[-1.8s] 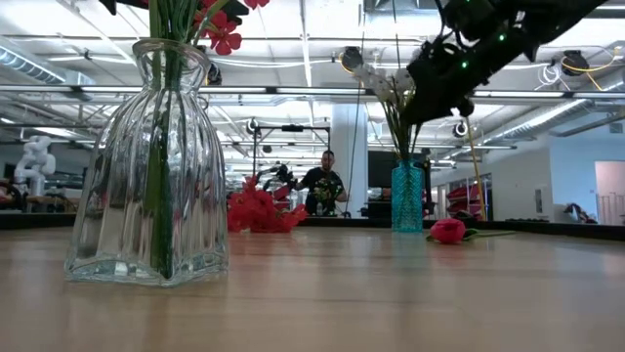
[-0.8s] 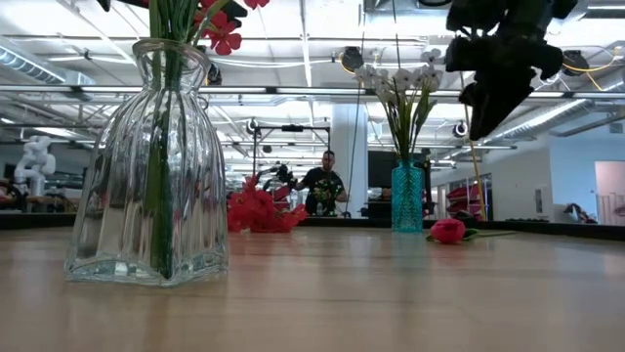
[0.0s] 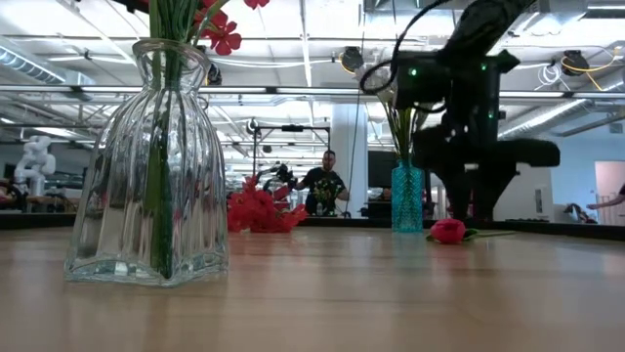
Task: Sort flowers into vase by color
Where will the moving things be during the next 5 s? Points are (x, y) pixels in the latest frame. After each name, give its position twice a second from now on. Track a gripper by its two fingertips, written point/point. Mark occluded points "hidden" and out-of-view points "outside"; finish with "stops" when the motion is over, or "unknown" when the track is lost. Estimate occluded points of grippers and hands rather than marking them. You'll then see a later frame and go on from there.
single red tulip: (457, 232) (464, 232) (437, 171) (423, 110) (398, 52) (290, 18) (228, 20) (200, 52) (172, 83) (164, 117) (159, 137)
robot's left gripper: (221, 30)/(225, 18) (216, 38)/(219, 26) (209, 56)/(211, 43) (205, 58)/(205, 44) (194, 72)/(194, 55) (193, 61)/(187, 46) (187, 43)/(176, 25) (185, 38)/(171, 20) (174, 52)/(159, 34) (164, 62)/(147, 46) (170, 72)/(164, 58)
robot's right gripper: (477, 225)/(461, 222) (476, 251)/(470, 249) (427, 194)/(427, 194) (416, 105)/(416, 105) outside outside outside outside outside outside (399, 25)/(404, 32)

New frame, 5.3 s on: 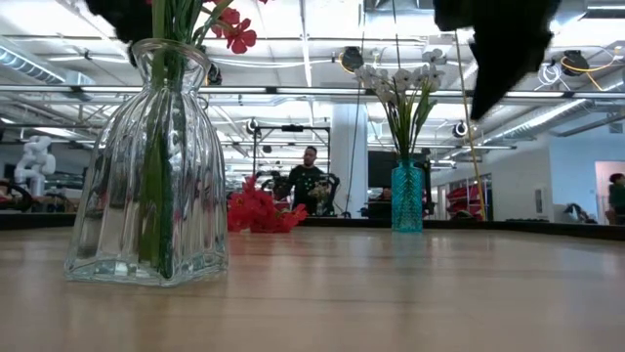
red flower bunch: (262, 211) (262, 211) (262, 211) (262, 211) (262, 211) (262, 211) (250, 210) (235, 211) (264, 214) (303, 219) (327, 221)
robot's left gripper: (189, 75)/(189, 63) (230, 116)/(235, 116) (251, 130)/(258, 130) (265, 146)/(278, 143) (271, 191)/(286, 189) (276, 206)/(292, 205) (273, 221)/(281, 221) (231, 212)/(231, 212) (280, 220)/(278, 220) (348, 195)/(336, 200) (332, 154)/(320, 157)
robot's right gripper: (471, 117)/(472, 117) (474, 189)/(474, 189) (430, 169)/(430, 169) (425, 169)/(425, 169) (422, 168)/(422, 168) (423, 168)/(423, 168) (422, 168)/(422, 168) (423, 168)/(423, 168) (502, 187)/(502, 187) (507, 161)/(507, 161) (494, 154)/(494, 154)

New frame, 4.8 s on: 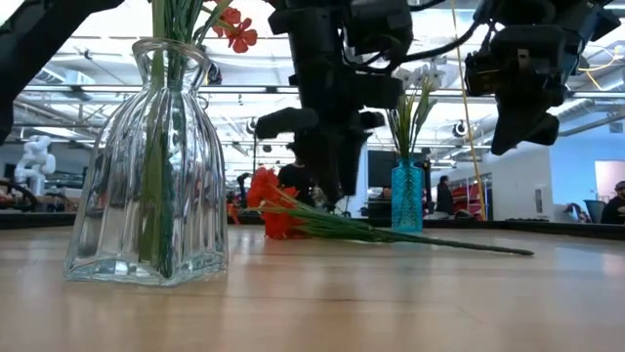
red flower bunch: (327, 221) (327, 221) (327, 221) (327, 221) (327, 221) (327, 221) (330, 216) (359, 55) (422, 14) (328, 18) (234, 22)
robot's left gripper: (346, 186)/(329, 192) (293, 118)/(286, 111) (236, 79)/(233, 70) (184, 50)/(184, 38) (191, 66)/(192, 52) (193, 70)/(195, 58) (193, 70)/(194, 59) (194, 62)/(194, 52) (190, 31)/(185, 17) (180, 16)/(173, 4) (168, 0)/outside
robot's right gripper: (496, 154)/(496, 155) (453, 133)/(453, 133) (376, 130)/(376, 130) (376, 174)/(378, 174) (374, 189)/(382, 194) (375, 240)/(385, 237) (410, 239)/(411, 238) (389, 86)/(390, 87) outside outside outside

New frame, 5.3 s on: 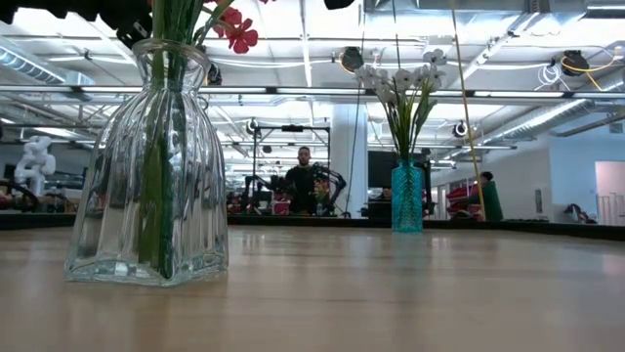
red flower bunch: (178, 24) (180, 52) (180, 66) (181, 78) (182, 87) stops
robot's left gripper: outside outside outside outside outside (162, 2)/outside (162, 3)/outside (155, 29)/(142, 16) stops
robot's right gripper: outside outside outside outside outside outside (571, 73)/(578, 73) (530, 71)/(541, 73) (623, 101)/outside outside outside

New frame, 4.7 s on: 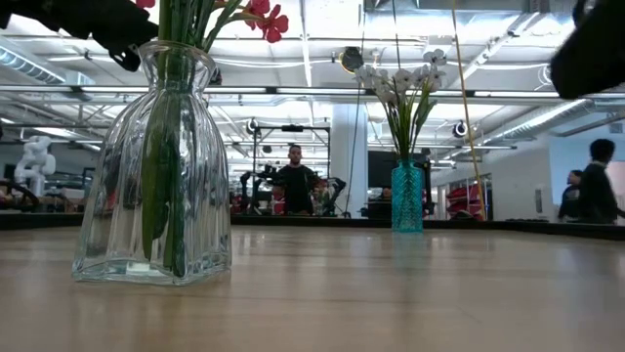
white flower bunch: hidden hidden hidden hidden (613, 240) (567, 237) (510, 234) (493, 233) (487, 232) (481, 232) (400, 202)
robot's left gripper: (155, 29)/(142, 16) (155, 29)/(142, 16) (155, 30)/(142, 17) (155, 30)/(142, 17) (154, 31)/(142, 17) (154, 31)/(142, 17) (154, 30)/(142, 17) (155, 31)/(143, 18) (155, 31)/(143, 18) (155, 31)/(143, 18) (152, 13)/(140, 0)
robot's right gripper: outside outside outside outside outside outside outside outside outside outside (441, 228)/(442, 228)

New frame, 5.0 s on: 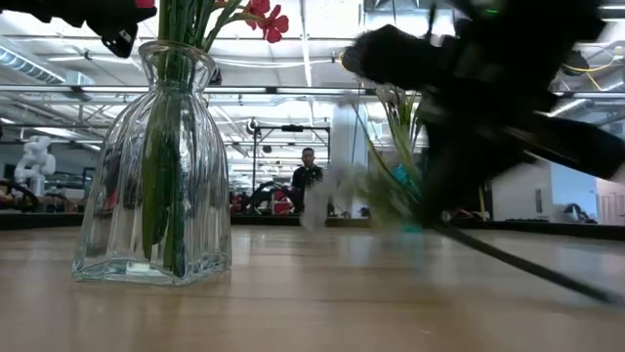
white flower bunch: (400, 202) (352, 119) (398, 31) (400, 30) (418, 18) (435, 17) (467, 22) (487, 35) (482, 37) (461, 38) (435, 43)
robot's left gripper: (152, 13)/(140, 0) (165, 37)/(155, 26) (185, 59)/(180, 51) (176, 68)/(171, 59) (165, 85)/(160, 76) (167, 97)/(162, 89) stops
robot's right gripper: (441, 228)/(442, 228) (386, 156)/(386, 156) (416, 58)/(416, 58) (427, 58)/(427, 58) (427, 45)/(428, 46) (436, 18)/(436, 18) (453, 27)/(453, 27) (476, 79)/(476, 79) (467, 74)/(467, 74) (438, 77)/(438, 77) (420, 89)/(420, 90)

